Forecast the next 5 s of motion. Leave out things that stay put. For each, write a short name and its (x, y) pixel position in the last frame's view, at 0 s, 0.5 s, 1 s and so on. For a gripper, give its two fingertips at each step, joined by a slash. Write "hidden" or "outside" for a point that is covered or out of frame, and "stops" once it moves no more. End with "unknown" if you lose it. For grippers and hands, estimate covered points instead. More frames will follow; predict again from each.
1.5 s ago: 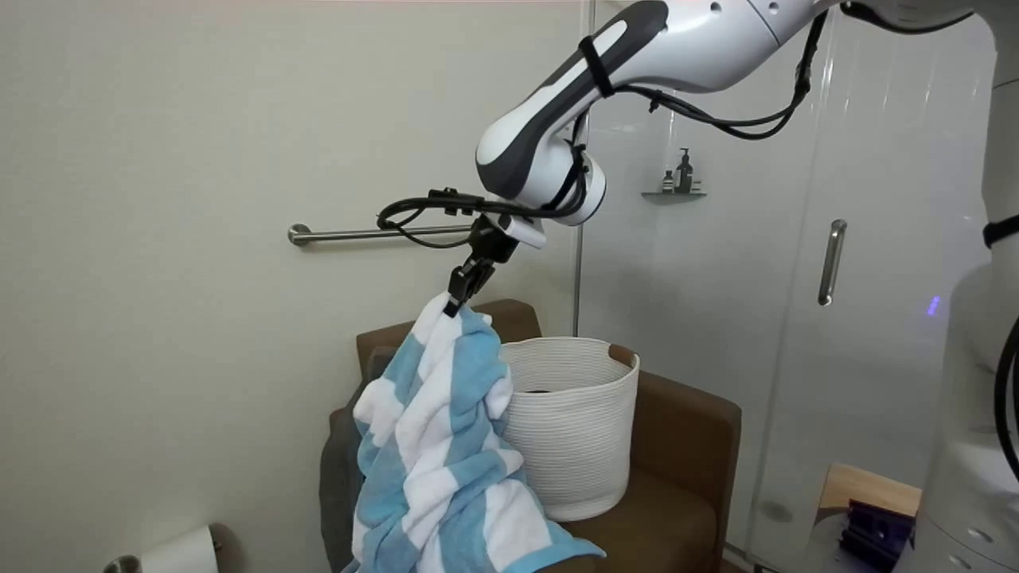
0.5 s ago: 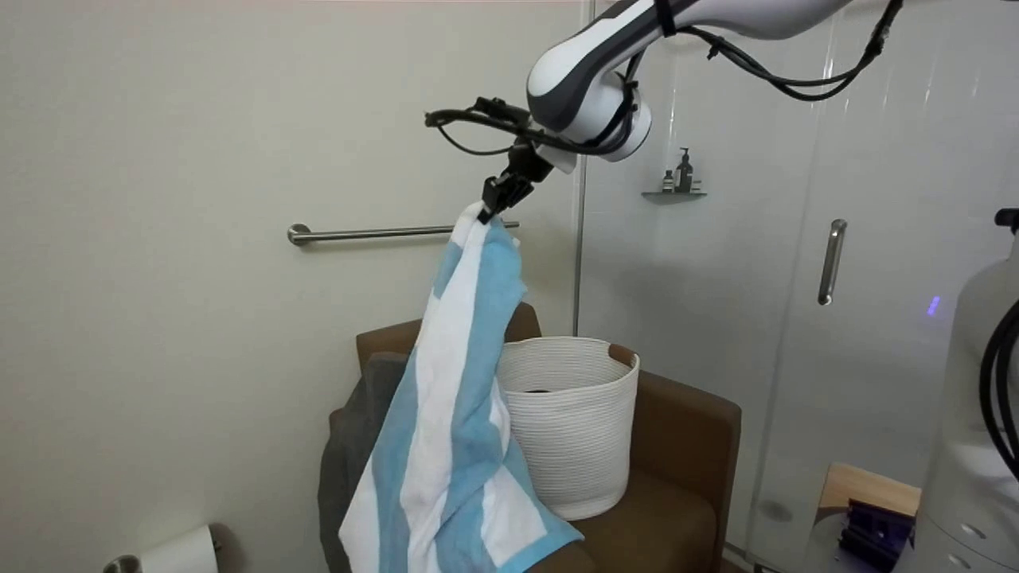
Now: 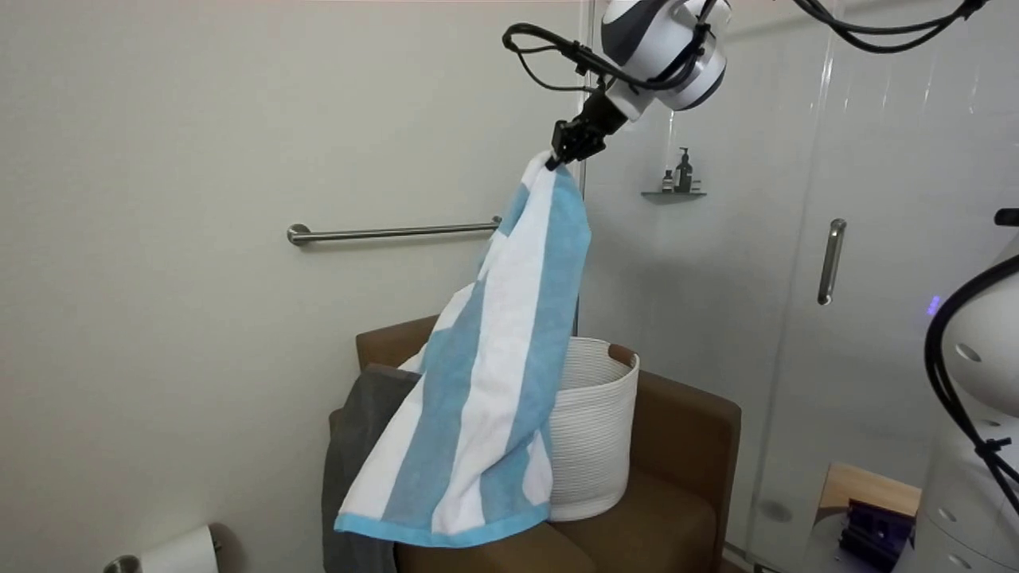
blue and white striped towel: (476, 390) (498, 368) (521, 347) (541, 327) (550, 325) (562, 315) (562, 304) (561, 298) (544, 345) (541, 363) (543, 364)
dark grey cloth: (368, 473) (365, 491) (363, 509) hidden hidden hidden hidden hidden hidden hidden hidden
gripper: (548, 170)/(552, 170) (545, 175)/(548, 176) (581, 121)/(584, 124) (601, 81)/(604, 85) (602, 77)/(605, 81) (659, 64)/(661, 68) (664, 21)/(666, 26) (595, 50)/(597, 54) (570, 153)/(573, 156) (569, 206)/(572, 209) (580, 242)/(583, 244)

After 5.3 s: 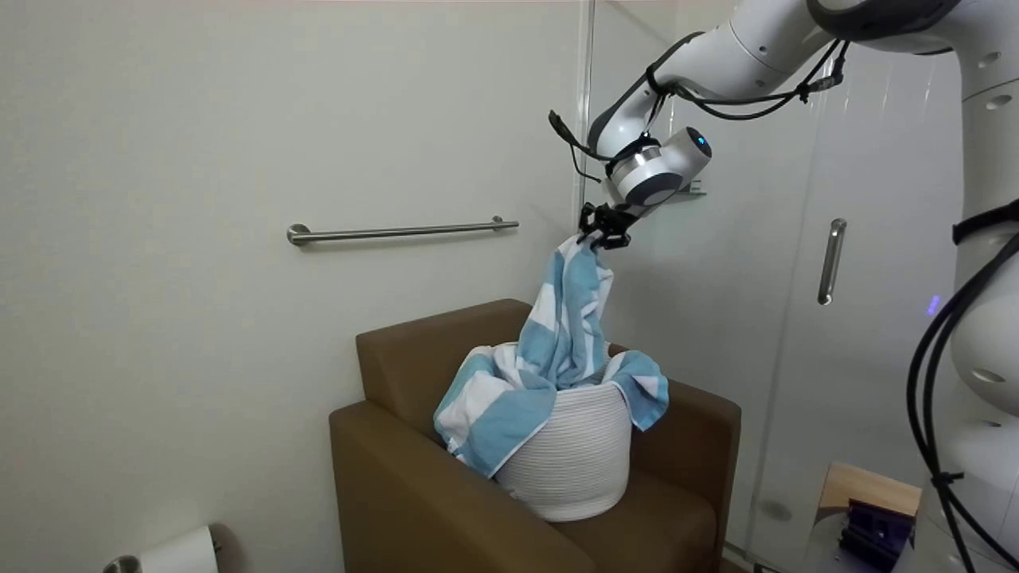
gripper: (579, 242)/(586, 249) (577, 235)/(599, 252) (593, 137)/(618, 164) (600, 156)/(624, 185) (560, 270)/(592, 292) (558, 292)/(592, 310) (531, 298)/(564, 315) (499, 369)/(535, 372) (469, 355)/(503, 356) (492, 378)/(525, 374) (485, 382)/(517, 375)

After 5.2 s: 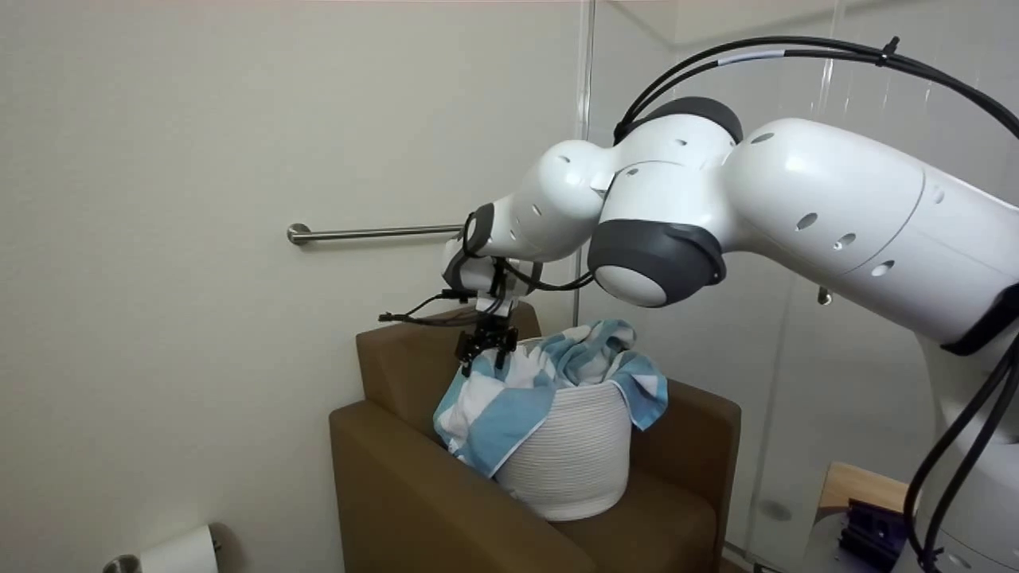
blue and white striped towel: (545, 384) (545, 384) (545, 384) (545, 383) (556, 377) (566, 373) (576, 368) (582, 366) (568, 375) (554, 383) (548, 387)
white woven basket: (559, 428) (559, 428) (559, 428) (559, 428) (567, 422) (575, 419) (584, 416) (588, 415) (577, 423) (566, 431) (560, 435)
gripper: (469, 376)/(500, 369) (474, 387)/(504, 382) (481, 405)/(502, 400) (487, 398)/(494, 396) (512, 374)/(518, 375) (538, 358)/(544, 360) (547, 343)/(553, 346) (559, 339)/(565, 343) (568, 323)/(576, 327) (560, 256)/(582, 270) (508, 286)/(538, 302)

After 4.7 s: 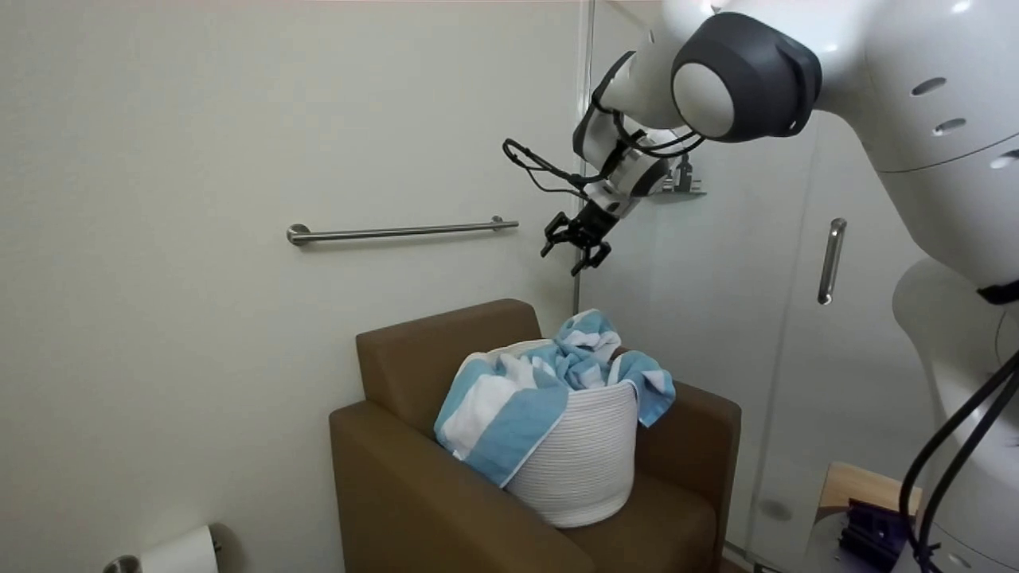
blue and white striped towel: (548, 387) (548, 387) (548, 387) (548, 387) (547, 386) (547, 382) (553, 369) (569, 357) (578, 357) (581, 368) (581, 375)
gripper: (544, 258)/(571, 275) (485, 317)/(516, 329) (487, 376)/(512, 379) (472, 376)/(481, 376) (477, 376)/(480, 377) (482, 360)/(485, 361) (508, 319)/(510, 320) (550, 289)/(552, 290) (582, 284)/(585, 285) (581, 353)/(584, 354) (581, 395)/(584, 395)

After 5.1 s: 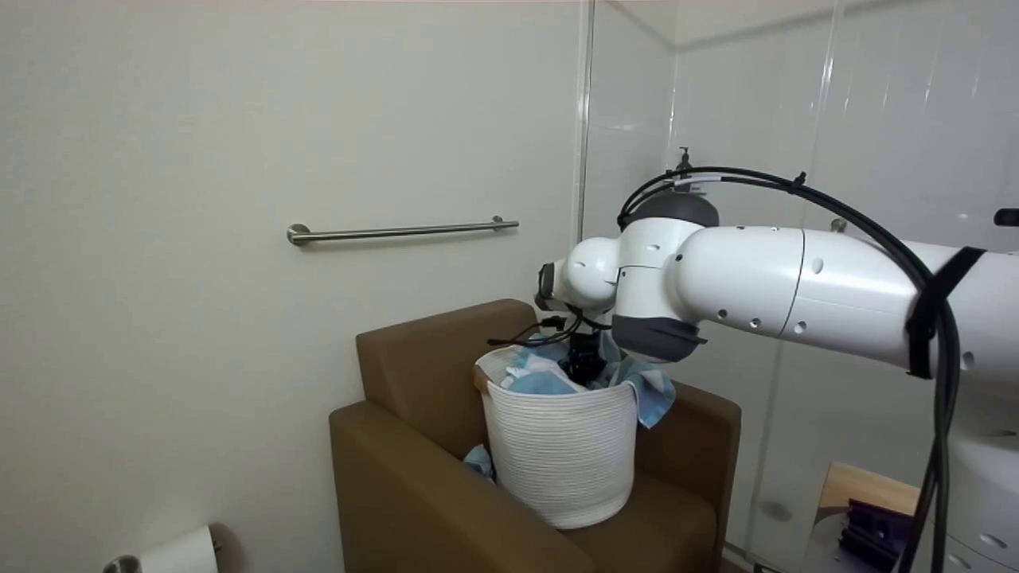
gripper: (580, 396)/(583, 396) (574, 399)/(582, 398) (567, 397)/(590, 392) (543, 366)/(574, 361) (540, 322)/(576, 324) (514, 333)/(551, 338) (510, 406)/(548, 404) (507, 441)/(542, 429) (506, 443)/(541, 431) (478, 495)/(515, 484) (461, 483)/(499, 488)

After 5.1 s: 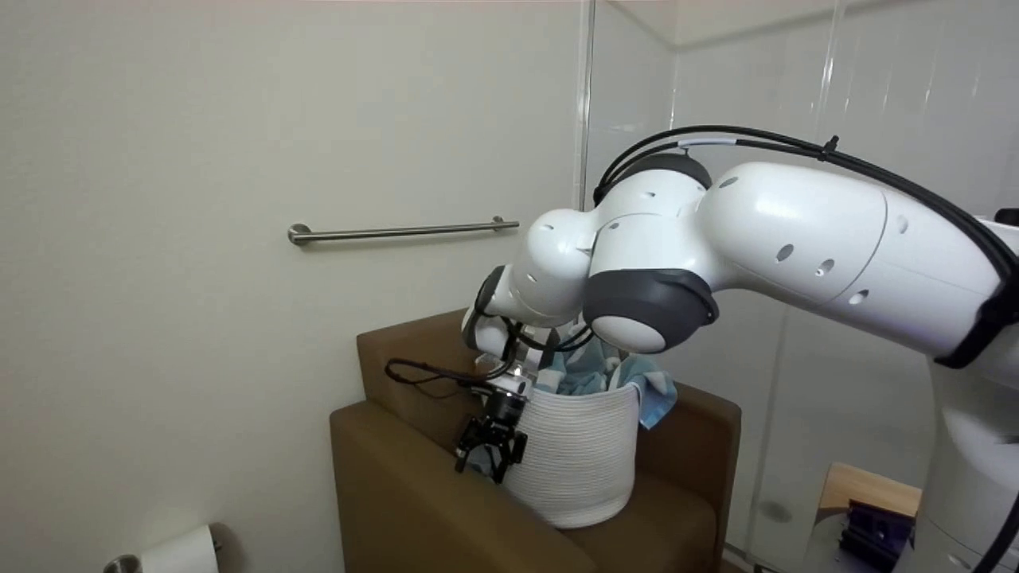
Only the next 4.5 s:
gripper: (461, 473)/(498, 482) (436, 444)/(468, 463) (412, 418)/(444, 438) (456, 441)/(493, 457) (471, 459)/(510, 475) (469, 458)/(507, 474) (435, 452)/(473, 472) (437, 460)/(472, 484) (474, 447)/(503, 475) (469, 464)/(500, 492)

